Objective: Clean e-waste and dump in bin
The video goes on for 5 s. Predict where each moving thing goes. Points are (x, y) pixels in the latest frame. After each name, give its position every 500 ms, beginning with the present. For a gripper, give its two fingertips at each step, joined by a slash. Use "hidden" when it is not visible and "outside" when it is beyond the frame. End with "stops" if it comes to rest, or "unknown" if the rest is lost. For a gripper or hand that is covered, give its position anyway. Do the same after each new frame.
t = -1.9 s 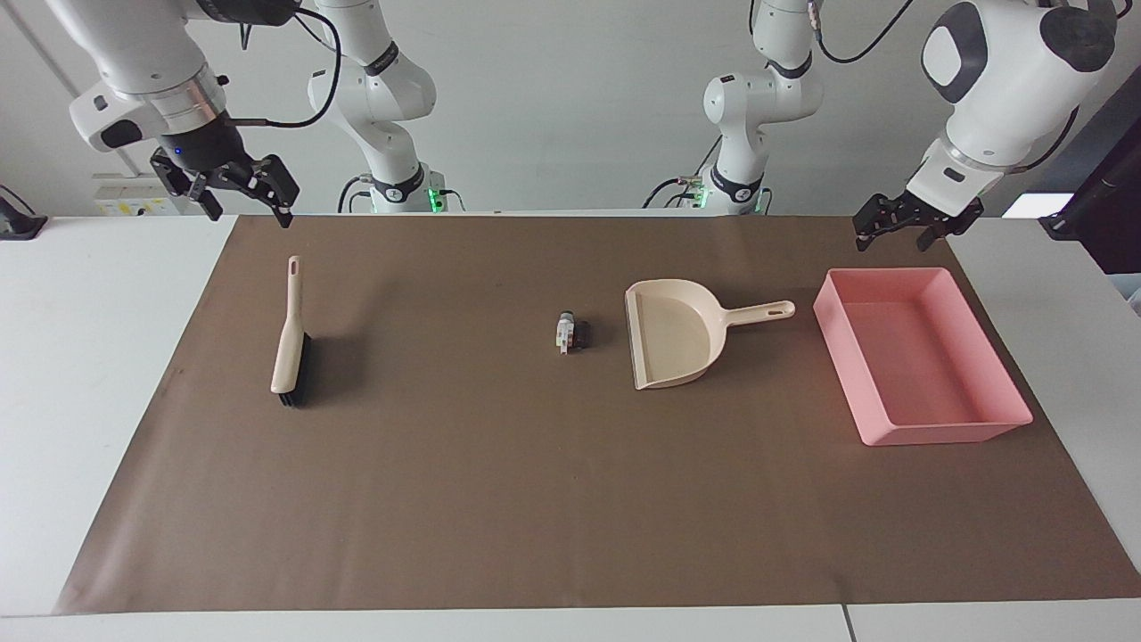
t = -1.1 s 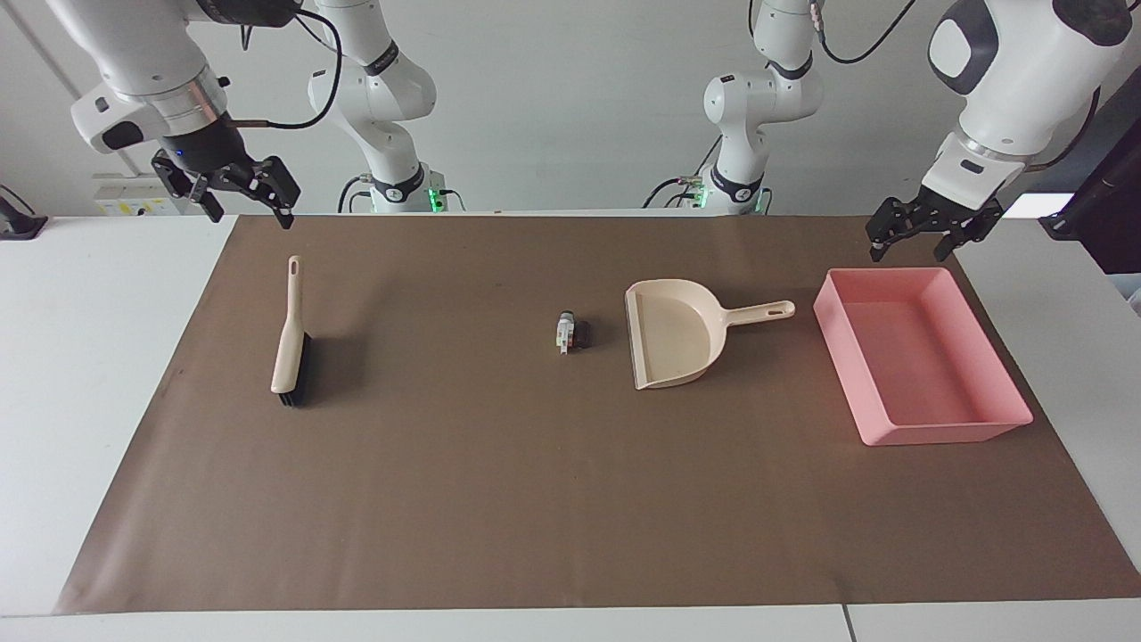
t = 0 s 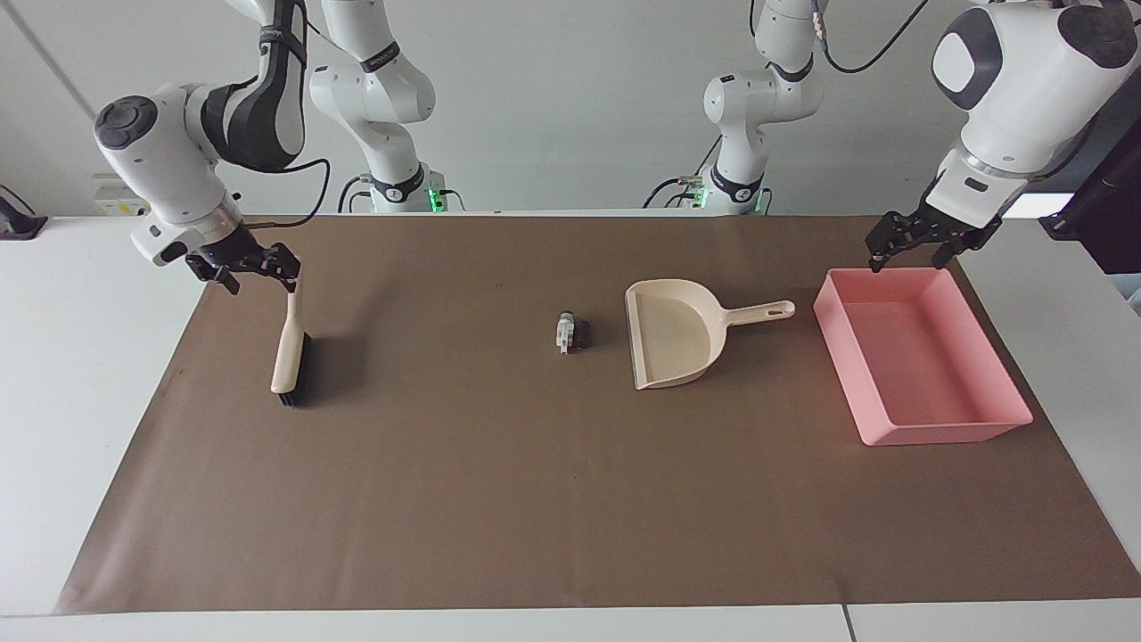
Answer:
beige hand brush: (291, 342) (291, 342) (291, 342) (291, 342) (292, 342) (295, 340) (302, 328) (403, 309) (484, 307) (529, 302) (545, 303)
beige dustpan: (686, 330) (686, 330) (686, 330) (686, 330) (686, 330) (686, 330) (687, 328) (690, 331) (676, 329) (665, 328) (660, 328)
robot's left gripper: (881, 266)/(939, 262) (865, 259)/(928, 273) (842, 271)/(886, 310) (775, 296)/(798, 335) (751, 303)/(767, 337) (736, 301)/(750, 332) (742, 310)/(749, 325) (747, 307)/(753, 321) (744, 308)/(747, 323) (723, 317)/(724, 332) (721, 317)/(722, 332)
robot's right gripper: (237, 290)/(289, 289) (256, 302)/(305, 300) (264, 303)/(312, 298) (270, 303)/(312, 298) (279, 304)/(308, 300) (294, 300)/(307, 299) (302, 282)/(316, 282) (412, 259)/(425, 261) (506, 259)/(518, 260) (526, 256)/(538, 256) (530, 258)/(542, 258)

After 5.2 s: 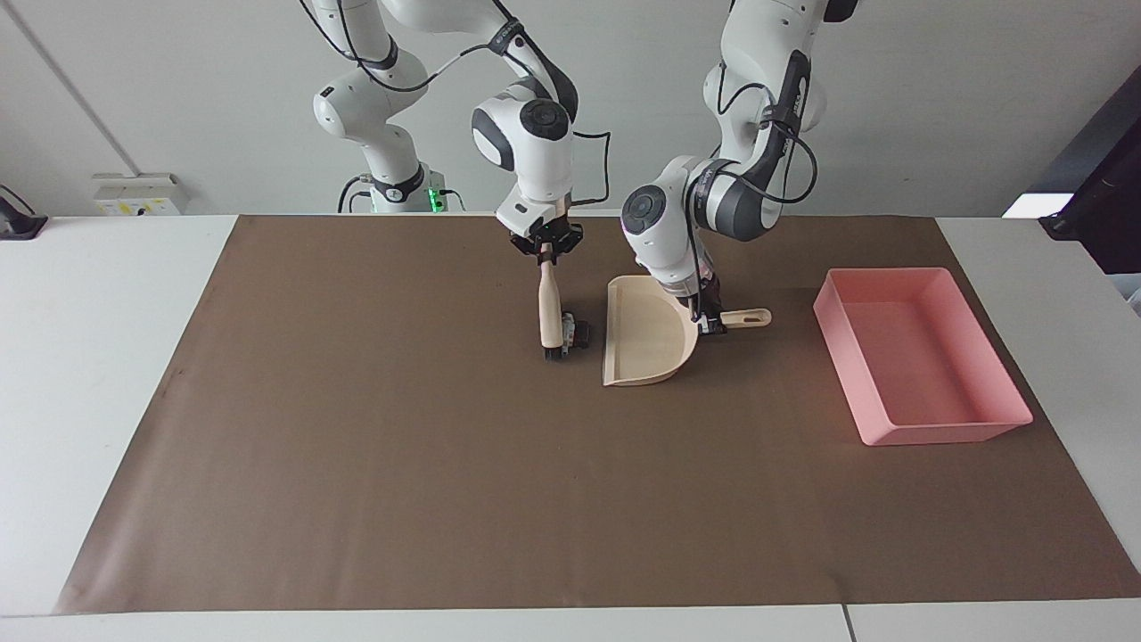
beige hand brush: (551, 305) (581, 309) (611, 310) (567, 295) (485, 279) (379, 298) (336, 316) (297, 341) (285, 354) stops
beige dustpan: (660, 328) (660, 328) (660, 328) (669, 334) (689, 339) (743, 335) (799, 323) (873, 303) (951, 298) (997, 306) (1016, 303)
grey and green push-button switch: (567, 332) (597, 332) (631, 332) (646, 338) (664, 344) (713, 340) (767, 330) (842, 310) (921, 305) (941, 324) (868, 353)
dark cylindrical capacitor: (583, 333) (612, 332) (668, 338) (681, 344) (692, 347) (731, 342) (788, 332) (869, 314) (955, 308) (963, 324) (890, 358)
robot's left gripper: (721, 318)/(722, 332) (721, 317)/(722, 332) (721, 318)/(723, 332) (725, 331)/(727, 345) (748, 324)/(751, 338) (803, 317)/(807, 332) (867, 305)/(872, 321) (943, 284)/(952, 299) (1030, 264)/(1042, 279) (1074, 263)/(1087, 278) (1098, 261)/(1108, 278)
robot's right gripper: (541, 263)/(553, 262) (576, 270)/(587, 270) (614, 271)/(626, 271) (589, 243)/(602, 243) (485, 229)/(498, 230) (366, 249)/(381, 249) (334, 265)/(349, 265) (298, 296)/(312, 296) (284, 311)/(297, 310) (284, 312)/(301, 311) (260, 310)/(311, 306)

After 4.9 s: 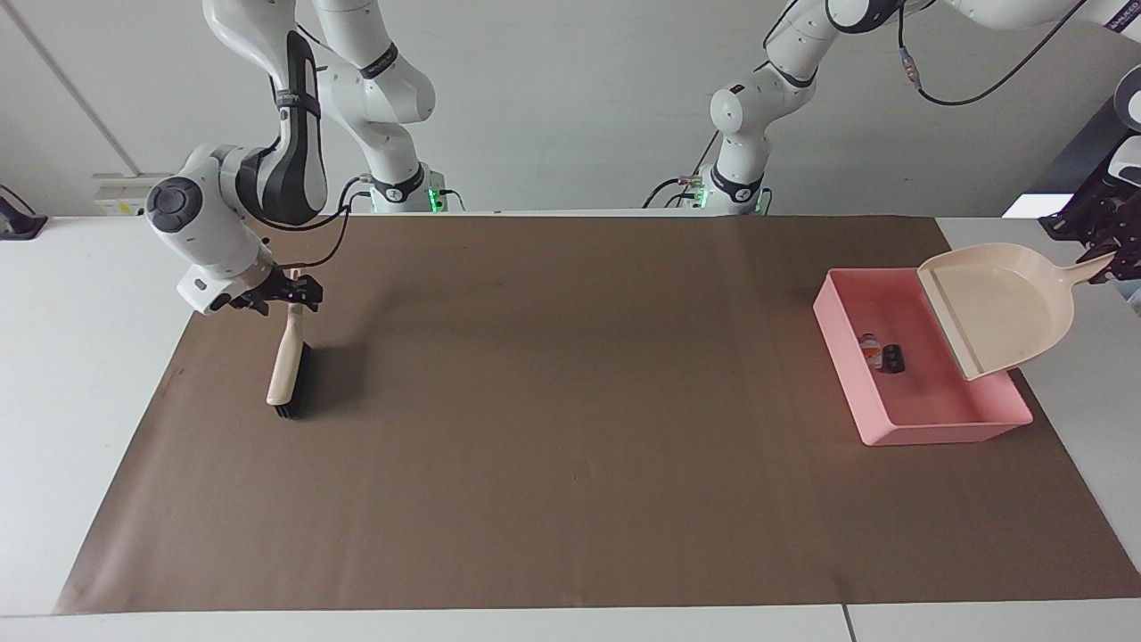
beige dustpan: (1009, 305) (1035, 297) (1059, 286) (1066, 289) (1011, 298) (902, 302) (789, 312) (719, 332) (680, 339) stops
robot's left gripper: (1091, 261)/(1102, 277) (1126, 252)/(1135, 270) outside outside (1097, 249)/(1107, 267) (985, 263)/(991, 280) (844, 296)/(845, 312) (772, 313)/(774, 329) (730, 319)/(733, 333) (729, 326)/(733, 341) (731, 315)/(737, 331)
robot's right gripper: (267, 312)/(312, 308) (248, 298)/(304, 300) (248, 252)/(309, 259) (214, 228)/(276, 238) (218, 236)/(283, 239) (228, 240)/(293, 243) (233, 240)/(298, 241) stops

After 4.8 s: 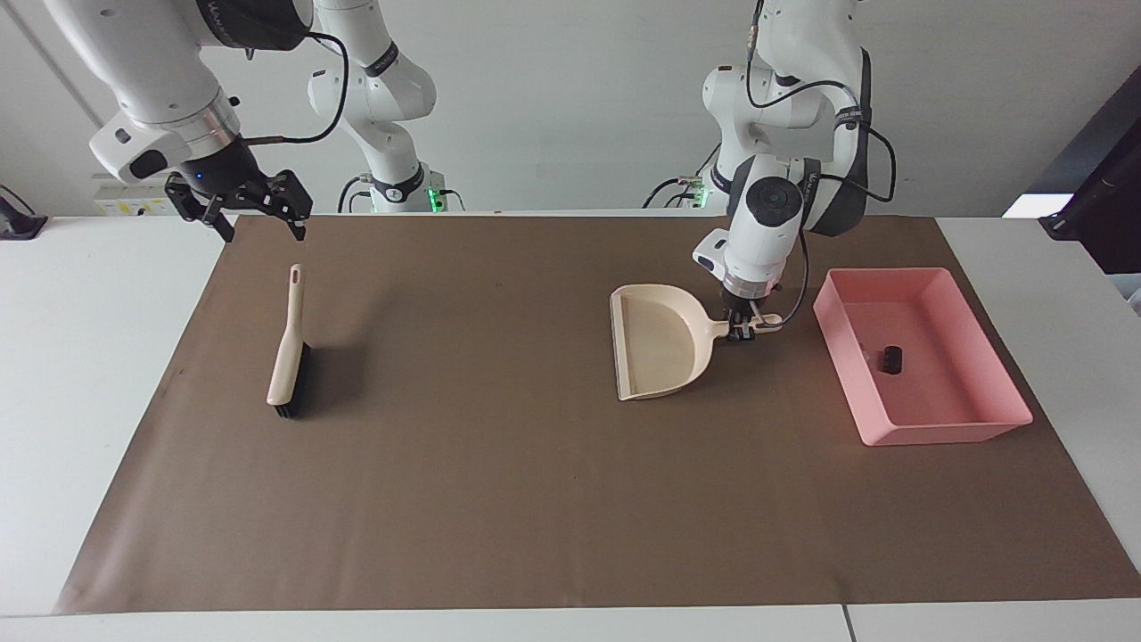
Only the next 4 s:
robot's left gripper: (730, 324)/(733, 339) (732, 294)/(751, 327) (778, 289)/(819, 319) (823, 290)/(877, 299) (890, 266)/(950, 269) (889, 249)/(947, 249) (887, 237)/(946, 237) (892, 243)/(950, 241) (900, 253)/(958, 246)

